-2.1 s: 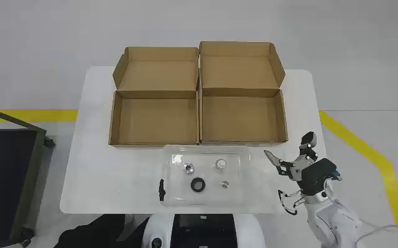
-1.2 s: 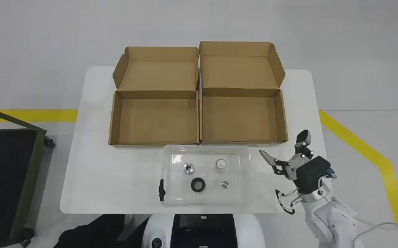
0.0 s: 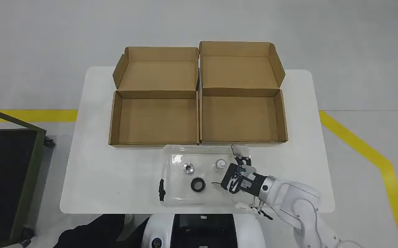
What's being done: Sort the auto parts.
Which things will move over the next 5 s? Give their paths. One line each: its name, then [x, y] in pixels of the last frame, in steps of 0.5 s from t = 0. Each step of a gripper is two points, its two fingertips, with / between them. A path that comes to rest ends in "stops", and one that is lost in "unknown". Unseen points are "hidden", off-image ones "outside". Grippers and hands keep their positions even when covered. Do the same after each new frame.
white spray bottle: [220, 166] [219, 166] [218, 167] [213, 167] [194, 162] [204, 152] [217, 146] [223, 142] [225, 141] [225, 134] [226, 128]
robot's right gripper: [212, 185]/[231, 147] [211, 183]/[226, 151] [214, 169]/[218, 159] [206, 171]/[211, 159] [185, 167]/[190, 153] [194, 160]/[202, 143] [211, 155]/[221, 137] [215, 152]/[227, 133] [218, 150]/[228, 133] [219, 135]/[228, 122] [219, 135]/[228, 122]

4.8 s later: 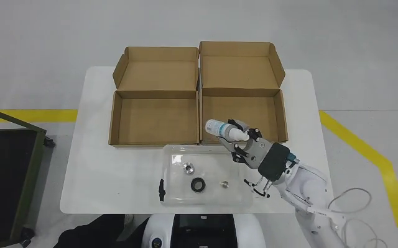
white spray bottle: [226, 130] [226, 123] [224, 118] [218, 120] [215, 122] stops
robot's right gripper: [219, 135]/[228, 122] [220, 126]/[229, 116] [218, 119]/[226, 111] [210, 122]/[217, 115] [203, 133]/[227, 105] [207, 178]/[224, 138] [218, 194]/[232, 154] [220, 199]/[232, 159] [219, 194]/[226, 165] [220, 191]/[224, 173] [221, 186]/[222, 180]

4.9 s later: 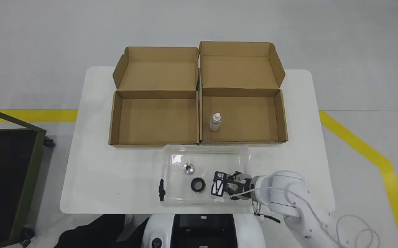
small yellowish bottle with silver cap: hidden hidden [192, 161] [198, 141] [208, 139] [199, 141] [221, 130] hidden hidden hidden hidden
robot's right gripper: [221, 186]/[223, 180] [213, 175]/[215, 168] [190, 164]/[193, 156] [197, 145]/[202, 135] [208, 144]/[213, 133] [198, 145]/[202, 136] [219, 132]/[223, 126] [234, 127]/[238, 122] [232, 124]/[236, 119] [229, 125]/[232, 121] [221, 132]/[239, 109]

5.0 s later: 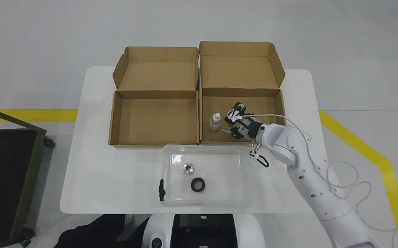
black cylindrical sleeve: [198, 185] [198, 185] [198, 185] [198, 185] hidden hidden [191, 183] [200, 173] [201, 167] [198, 144] [201, 140]
robot's right gripper: [221, 132]/[239, 109] [212, 153]/[234, 115] [194, 192]/[206, 147] [195, 198]/[203, 156] [194, 201]/[200, 161] [192, 196]/[196, 169] [190, 191]/[192, 175] [196, 182]/[200, 165] [196, 176]/[200, 157] [193, 155]/[199, 133] [203, 143]/[210, 118]

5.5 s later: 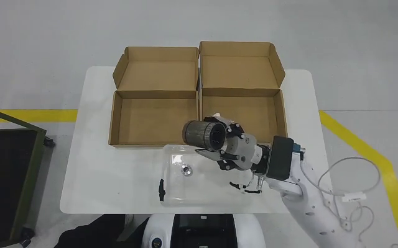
black cylindrical sleeve: [204, 135] [191, 131] [183, 124] [180, 124] [178, 125] [179, 125] [181, 127] stops
robot's right gripper: [198, 148]/[206, 121] [179, 139]/[187, 119] [175, 134]/[183, 119] [175, 132]/[182, 118] [175, 133]/[181, 120] [174, 132]/[182, 117] [167, 140]/[184, 106] [161, 171]/[172, 125] [175, 197]/[180, 153] [183, 191]/[187, 155] [182, 180]/[185, 162]

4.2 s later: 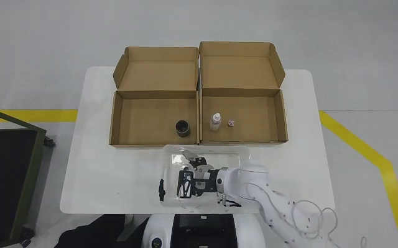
silver metal bushing: [187, 170] [186, 171] [185, 171] [178, 170] [179, 160] [196, 149] [199, 146] [176, 140] [161, 130] [161, 122] hidden
robot's right gripper: [180, 195]/[185, 153] [183, 185]/[186, 158] [181, 177]/[183, 166] [174, 177]/[175, 166] [167, 166]/[171, 152] [194, 155]/[202, 137] [200, 153]/[207, 135] [167, 145]/[173, 130] [154, 132]/[159, 121] [154, 126]/[158, 116] [155, 132]/[158, 123]

